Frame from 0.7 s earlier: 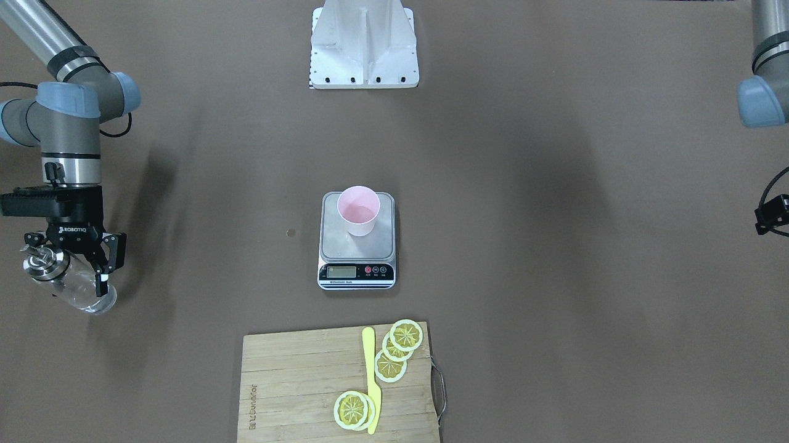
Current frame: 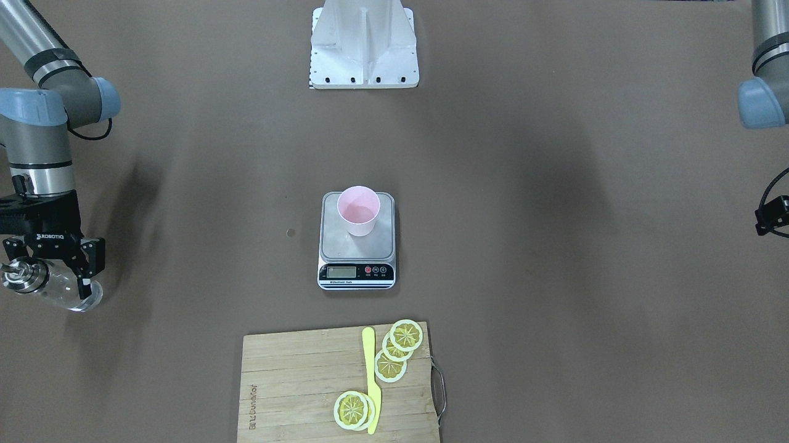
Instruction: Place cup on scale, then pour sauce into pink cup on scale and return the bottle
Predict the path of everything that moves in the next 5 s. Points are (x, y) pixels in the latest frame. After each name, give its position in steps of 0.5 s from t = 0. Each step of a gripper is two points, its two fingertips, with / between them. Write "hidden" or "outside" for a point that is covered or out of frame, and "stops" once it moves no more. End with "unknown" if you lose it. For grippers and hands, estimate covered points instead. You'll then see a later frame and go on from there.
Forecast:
robot's right gripper: (83, 297)/(46, 296) (77, 300)/(40, 298) (75, 301)/(38, 299) (80, 303)/(44, 300) (81, 303)/(45, 300) (81, 303)/(45, 300) (85, 300)/(40, 297) (86, 296)/(35, 293) (84, 274)/(33, 272) (74, 228)/(23, 229) (36, 196)/outside

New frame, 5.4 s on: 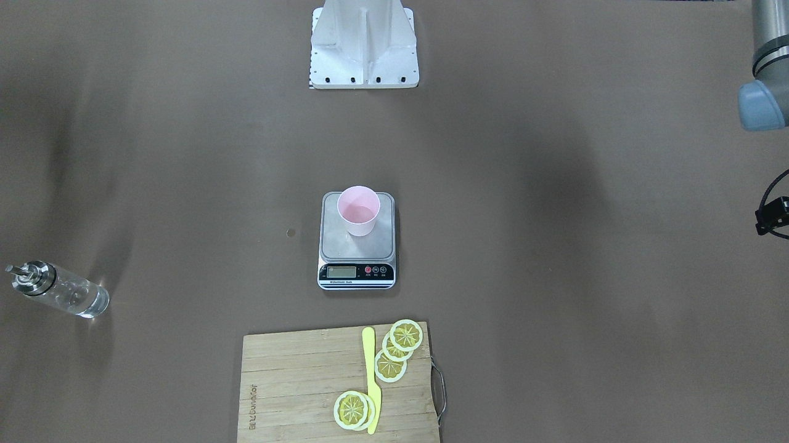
robot's left gripper: outside/(760, 230) outside/(760, 232) outside/(774, 231) outside outside outside outside outside outside stops

